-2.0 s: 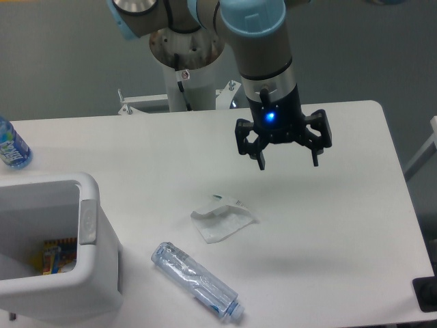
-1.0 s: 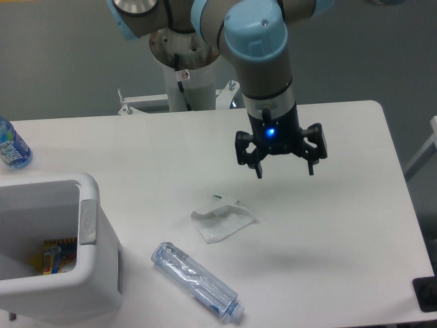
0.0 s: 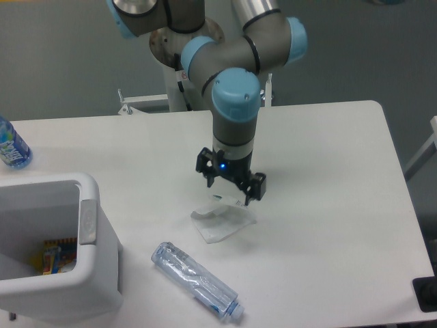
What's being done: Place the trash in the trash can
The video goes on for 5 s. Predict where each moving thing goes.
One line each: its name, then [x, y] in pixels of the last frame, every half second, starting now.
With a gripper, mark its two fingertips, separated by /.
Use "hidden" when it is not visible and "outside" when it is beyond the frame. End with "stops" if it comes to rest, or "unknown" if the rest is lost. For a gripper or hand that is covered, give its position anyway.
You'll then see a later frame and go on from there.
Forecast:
crumpled white wrapper: [223, 219] [223, 219] [223, 221] [230, 219] [234, 221] [217, 239] [167, 245] [56, 237] [33, 231] [41, 233] [49, 241]
gripper: [245, 201]/[212, 183] [224, 222]/[193, 203] [215, 217]/[204, 211] [210, 213]/[210, 213] [219, 214]/[219, 214] [204, 231]/[204, 231] [151, 236]/[151, 236] [18, 227]/[18, 227] [3, 224]/[3, 224] [21, 230]/[0, 225] [58, 224]/outside

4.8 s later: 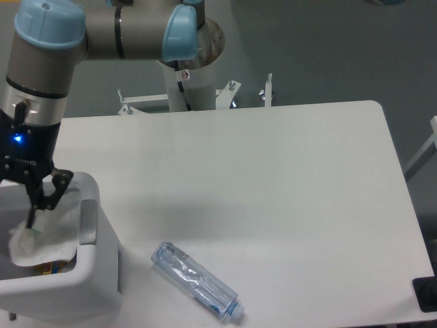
crumpled white wrapper: [46, 234] [54, 249] [60, 261] stops
gripper: [36, 223]/outside [120, 220]/[58, 214] [233, 251]/[188, 263] [254, 273]/[219, 291] [248, 279]/[215, 298] [232, 273]/[200, 293] [226, 276]/[196, 297] [223, 272]/[194, 295] [216, 267]/[186, 290] [214, 266]/[184, 290] [211, 271]/[188, 289]

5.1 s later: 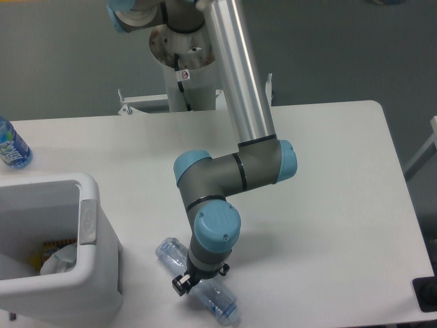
clear plastic bottle: [198, 282] [197, 281] [197, 281] [199, 283] [204, 286] [223, 282] [220, 272] [134, 250] [34, 251] [16, 256] [19, 258]
gripper: [211, 271]/[188, 289] [209, 270]/[187, 287] [208, 271]/[188, 286] [208, 272]/[188, 287] [215, 281]/[191, 295] [241, 287]/[212, 301] [246, 264]/[210, 277] [157, 242]/[112, 248] [55, 250]/[12, 249] [40, 253]/[1, 251] [43, 248]/outside

